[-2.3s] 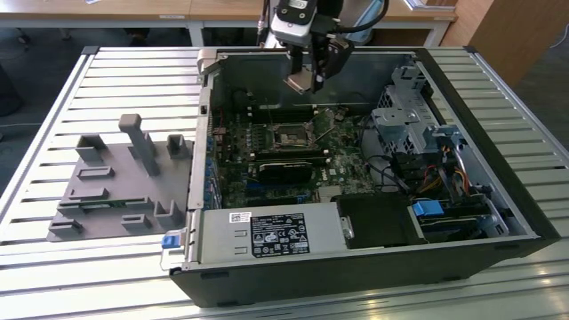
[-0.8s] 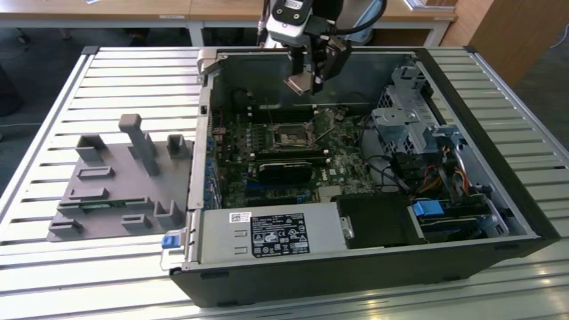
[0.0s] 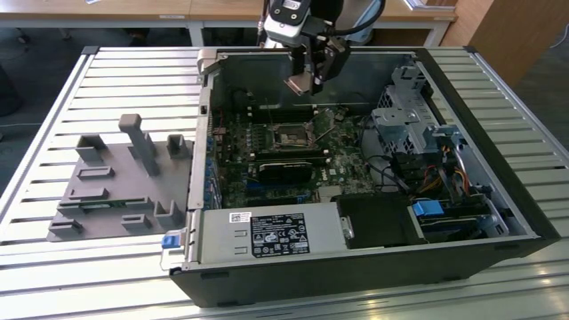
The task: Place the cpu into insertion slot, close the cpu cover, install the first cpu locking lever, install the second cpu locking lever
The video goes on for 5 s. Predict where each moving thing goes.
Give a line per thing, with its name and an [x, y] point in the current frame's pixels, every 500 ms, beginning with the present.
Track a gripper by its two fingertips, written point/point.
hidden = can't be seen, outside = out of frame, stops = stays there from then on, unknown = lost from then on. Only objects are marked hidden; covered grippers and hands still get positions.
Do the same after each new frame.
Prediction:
square silver CPU: [301, 84] [301, 84] [301, 84] [301, 85] [301, 86] [301, 87] [301, 89] [300, 90] [300, 92] [299, 95] [298, 97]
gripper: [313, 99]/[298, 83] [313, 99]/[298, 84] [312, 100]/[299, 84] [312, 101]/[299, 85] [312, 101]/[300, 85] [311, 103]/[299, 86] [310, 104]/[299, 88] [309, 106]/[300, 89] [308, 109]/[300, 91] [307, 112]/[300, 94] [305, 114]/[298, 97]

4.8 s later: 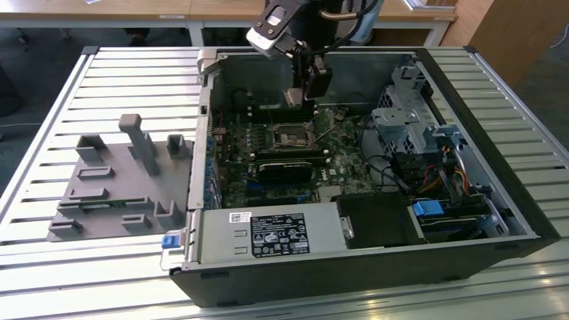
square silver CPU: [298, 97] [297, 99] [297, 101] [297, 103] [296, 106] [296, 108] [295, 111] [295, 113] [295, 115] [295, 117] [294, 119]
gripper: [306, 113]/[299, 96] [305, 116]/[298, 98] [305, 118]/[298, 101] [304, 120]/[299, 102] [303, 122]/[298, 105] [303, 125]/[298, 108] [302, 128]/[297, 110] [303, 129]/[298, 112] [302, 130]/[298, 113] [302, 133]/[297, 116] [301, 135]/[297, 118]

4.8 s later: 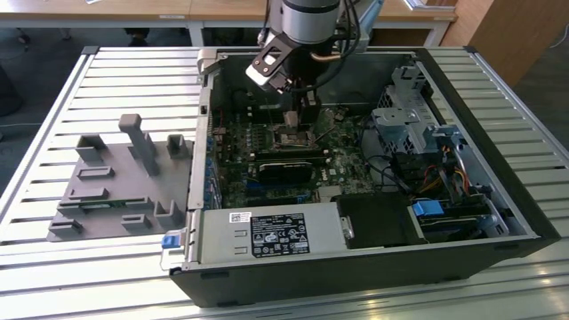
square silver CPU: [294, 118] [294, 121] [293, 122] [293, 123] [293, 125] [292, 127] [292, 128] stops
gripper: [301, 134]/[297, 117] [301, 137]/[296, 120] [300, 138]/[296, 121] [300, 138]/[296, 122] [299, 139]/[295, 123] [299, 141]/[295, 125] [298, 142]/[294, 126] [297, 144]/[294, 128] stops

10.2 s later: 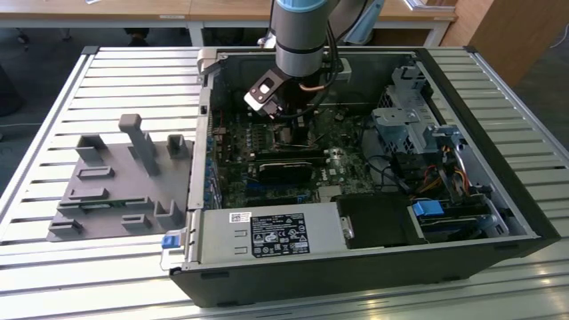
gripper: [294, 150]/[291, 132] [294, 150]/[291, 131] [295, 147]/[291, 128] [294, 143]/[292, 129] [293, 139]/[293, 133] [293, 136]/[293, 135] stops

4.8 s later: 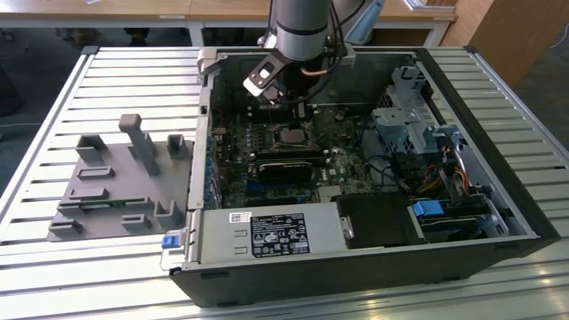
gripper: [293, 133]/[293, 132] [294, 132]/[294, 132] [294, 130]/[294, 129] [294, 127]/[294, 127] [295, 123]/[295, 123] [295, 120]/[295, 119] [295, 121]/[295, 120] [296, 123]/[295, 122] [296, 121]/[296, 120] [297, 120]/[297, 119] [303, 119]/[303, 119]

